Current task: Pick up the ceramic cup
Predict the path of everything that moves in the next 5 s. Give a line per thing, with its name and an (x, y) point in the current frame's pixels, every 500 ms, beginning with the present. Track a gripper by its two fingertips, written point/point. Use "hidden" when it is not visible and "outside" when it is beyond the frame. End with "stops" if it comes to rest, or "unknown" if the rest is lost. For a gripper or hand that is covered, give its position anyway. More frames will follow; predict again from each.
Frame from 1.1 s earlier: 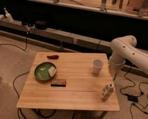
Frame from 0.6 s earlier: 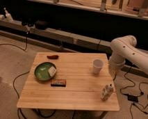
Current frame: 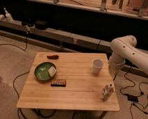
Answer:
robot's right gripper: (112, 76)/(111, 74) (112, 76)/(111, 74) (112, 76)/(111, 74) (112, 75)/(111, 74) (111, 68)/(109, 66) (110, 71)/(107, 67) (113, 72)/(108, 65) (113, 73)/(108, 66) (111, 72)/(106, 65) (111, 73)/(106, 67) (111, 73)/(105, 67)

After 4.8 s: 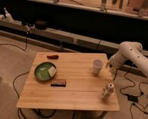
translucent plastic cup: (98, 66) (98, 66) (98, 66) (98, 66) (98, 66) (98, 66) (98, 66) (98, 66) (98, 65) (97, 62) (96, 58)
robot's right gripper: (111, 73)/(106, 67) (109, 71)/(104, 65) (111, 70)/(106, 64) (110, 69)/(105, 64) (106, 68)/(101, 63) (106, 68)/(100, 63) (105, 70)/(100, 65) (105, 70)/(99, 66) (102, 69)/(101, 68) (101, 65)/(101, 65) (101, 62)/(100, 62)

